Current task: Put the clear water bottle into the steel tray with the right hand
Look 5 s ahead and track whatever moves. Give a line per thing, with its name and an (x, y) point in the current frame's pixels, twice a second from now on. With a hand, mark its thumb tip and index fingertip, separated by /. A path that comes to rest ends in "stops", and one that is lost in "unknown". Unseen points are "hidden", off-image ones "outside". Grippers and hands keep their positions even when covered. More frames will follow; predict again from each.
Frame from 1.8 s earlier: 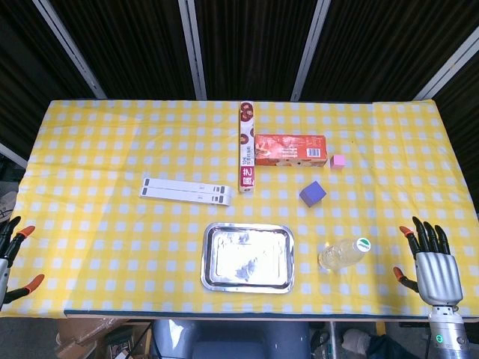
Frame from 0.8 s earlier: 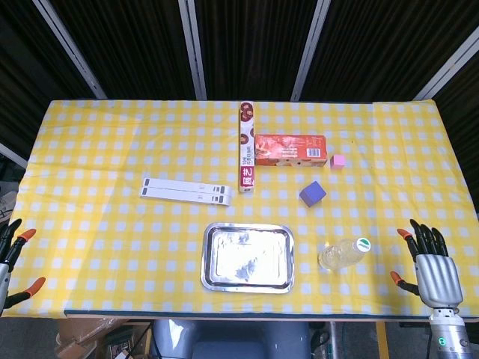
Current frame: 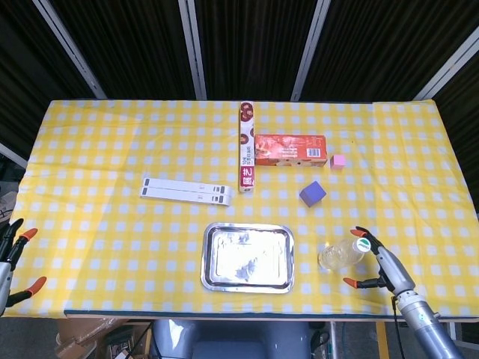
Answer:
clear water bottle: (343, 254) (341, 254) (342, 254) (337, 255) (311, 255) (282, 252) (279, 240) (287, 232) (286, 243) (289, 243) (298, 236)
right robot hand: (344, 279)/(351, 231) (326, 273)/(335, 227) (325, 262)/(330, 239) (318, 256)/(320, 246) (291, 257)/(294, 247) (262, 257)/(264, 246) (258, 246)/(260, 235) (264, 238)/(267, 226) (266, 251)/(268, 240) (268, 250)/(270, 238) (274, 241)/(276, 226)

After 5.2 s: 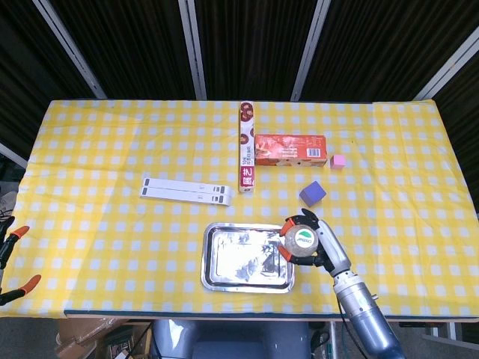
clear water bottle: (301, 240) (306, 249) (353, 241) (290, 256) (313, 245) (352, 242) (291, 252) (266, 255) (265, 260) (264, 263) (274, 265)
left robot hand: (40, 275)/(28, 227) (41, 275)/(30, 227) (44, 276)/(34, 228) (44, 275)/(34, 227) stops
right robot hand: (279, 247)/(281, 235) (286, 256)/(288, 245) (330, 246)/(333, 236) (270, 264)/(271, 254) (293, 252)/(295, 241) (329, 248)/(332, 238) (272, 258)/(274, 247) (250, 260)/(251, 251) (251, 266)/(252, 254) (249, 270)/(251, 257) (260, 279)/(260, 248)

